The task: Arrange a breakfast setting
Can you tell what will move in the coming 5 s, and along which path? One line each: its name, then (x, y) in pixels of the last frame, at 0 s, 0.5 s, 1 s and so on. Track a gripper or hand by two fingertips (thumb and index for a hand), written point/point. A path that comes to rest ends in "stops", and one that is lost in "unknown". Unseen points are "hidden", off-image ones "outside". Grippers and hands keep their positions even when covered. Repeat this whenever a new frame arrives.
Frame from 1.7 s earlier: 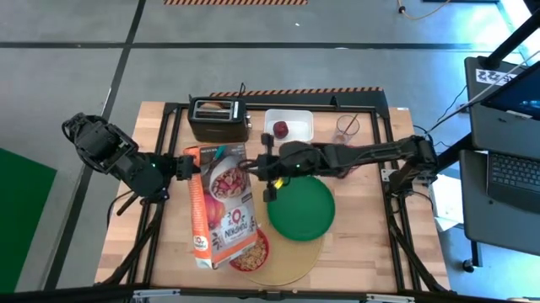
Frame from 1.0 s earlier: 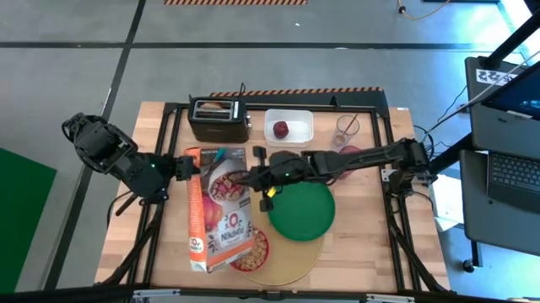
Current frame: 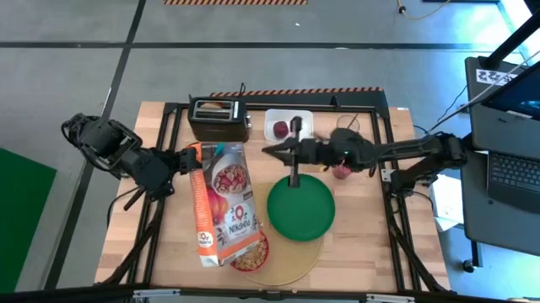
orange and grey granola box: (225, 203) (230, 203) (234, 203) (250, 194) (269, 154) (256, 112) (237, 106) (229, 103) stops
robot's left gripper: (202, 167)/(197, 168) (201, 171)/(195, 174) (195, 164)/(190, 169) (205, 154)/(201, 162) (227, 138)/(225, 144) (212, 123)/(212, 128) (199, 125)/(200, 130) (197, 129)/(198, 133) (198, 130)/(198, 134) (199, 132)/(199, 136) (198, 126)/(198, 131)
robot's right gripper: (262, 147)/(262, 147) (281, 133)/(281, 133) (299, 121)/(299, 121) (318, 108)/(318, 108) (347, 95)/(347, 95) (329, 95)/(330, 94) (304, 95)/(304, 94) (285, 97)/(283, 80) (266, 94)/(263, 76) (255, 98)/(251, 81) (251, 95)/(250, 89)

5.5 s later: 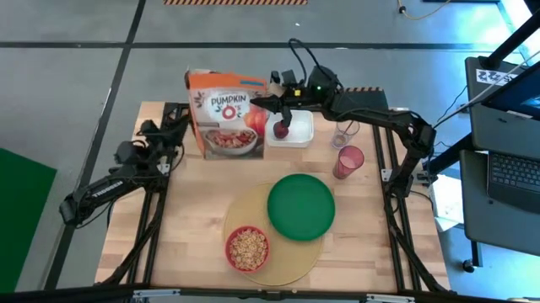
orange and grey granola box: (228, 114) (220, 130) (216, 139) (211, 148) (210, 149) (209, 153) (208, 153) (208, 153) (208, 155) (209, 152) (209, 151)
robot's left gripper: (188, 115)/(187, 122) (140, 92)/(136, 102) (140, 82)/(137, 94) (136, 81)/(133, 94) (135, 81)/(133, 94) (134, 81)/(131, 94) (140, 80)/(138, 93) (142, 79)/(140, 92) (143, 79)/(140, 92) (148, 79)/(147, 91) (153, 78)/(158, 90)
robot's right gripper: (250, 99)/(250, 98) (239, 118)/(239, 118) (227, 135)/(227, 135) (225, 140)/(225, 140) (226, 144)/(226, 141) (226, 153)/(225, 139) (227, 156)/(224, 136) (227, 155)/(224, 134) (235, 162)/(231, 142) (250, 156)/(246, 137) (253, 141)/(252, 121)

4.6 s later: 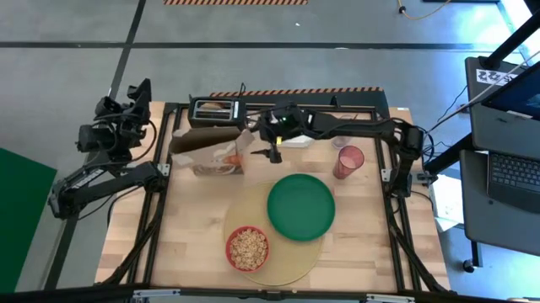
hand on the left: outside outside outside outside (132, 290)/(126, 273) (138, 282)/(135, 263) outside outside outside outside outside
robot's left gripper: (149, 79)/(148, 91) (155, 78)/(163, 88) (145, 73)/(155, 79) (171, 45)/(181, 52) (186, 20)/(194, 28) (190, 20)/(196, 26) (192, 56)/(200, 62) (196, 72)/(203, 81) (209, 89)/(214, 98) (210, 98)/(215, 107) (211, 102)/(215, 109)
robot's right gripper: (250, 153)/(247, 134) (253, 141)/(252, 121) (250, 126)/(252, 105) (247, 113)/(248, 94) (230, 110)/(229, 96) (223, 109)/(223, 96) (221, 108)/(223, 95) (221, 111)/(220, 101) (227, 105)/(227, 93) (239, 102)/(239, 88) (239, 103)/(239, 90)

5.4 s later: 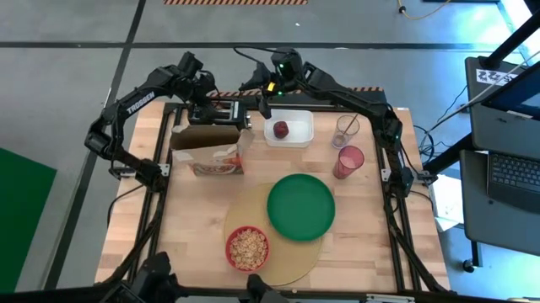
bagel half: (213, 107) (214, 104) (223, 95) (233, 87) (238, 83) (255, 94) (283, 136) (302, 181) (312, 213) (309, 220) (309, 222)
robot's left gripper: (212, 105)/(213, 106) (211, 93)/(211, 94) (216, 78)/(216, 78) (225, 77)/(225, 77) (230, 72)/(231, 73) (221, 55)/(227, 67) (222, 63)/(228, 74) (229, 77)/(233, 88) (230, 77)/(234, 89) (230, 79)/(235, 91) (231, 82)/(235, 94)
robot's right gripper: (239, 103)/(239, 90) (239, 103)/(240, 89) (239, 97)/(240, 83) (239, 86)/(241, 72) (239, 86)/(239, 84) (253, 86)/(253, 84) (286, 140)/(286, 139) (309, 190)/(309, 189) (310, 217)/(310, 216) (307, 220)/(308, 220) (306, 225)/(312, 221)

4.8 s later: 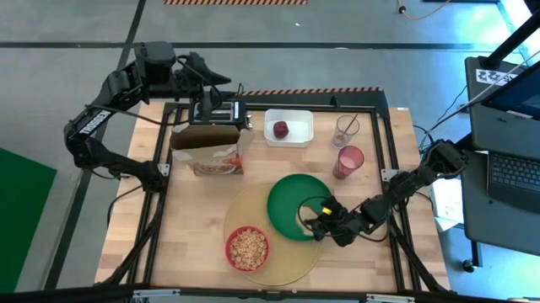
robot's right gripper: (307, 222)/(310, 220) (309, 228)/(317, 223) (315, 219)/(324, 212) (331, 201)/(339, 196) (313, 191)/(320, 187) (284, 141)/(289, 131) (286, 83)/(290, 73) (273, 103)/(274, 84) (277, 130)/(273, 114) (280, 131)/(275, 115) (284, 138)/(279, 123)

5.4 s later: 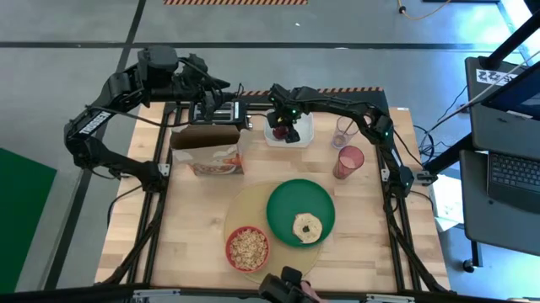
dark red fruit: (280, 131) (280, 126) (280, 120) (280, 116) hidden hidden hidden hidden hidden hidden hidden
robot's left gripper: (230, 86)/(235, 96) (230, 85)/(235, 96) (230, 85)/(235, 96) (230, 85)/(235, 96) (231, 85)/(235, 96) (233, 91)/(236, 102) (234, 93)/(236, 104) (234, 93)/(236, 104) (238, 95)/(240, 106) stops
robot's right gripper: (282, 137)/(278, 122) (282, 136)/(279, 124) (283, 129)/(280, 117) (281, 124)/(282, 112) (280, 163)/(279, 149) (283, 166)/(286, 151) (286, 186)/(287, 171) (280, 201)/(283, 187) (283, 202)/(288, 188) (286, 206)/(290, 192) (286, 206)/(291, 192)

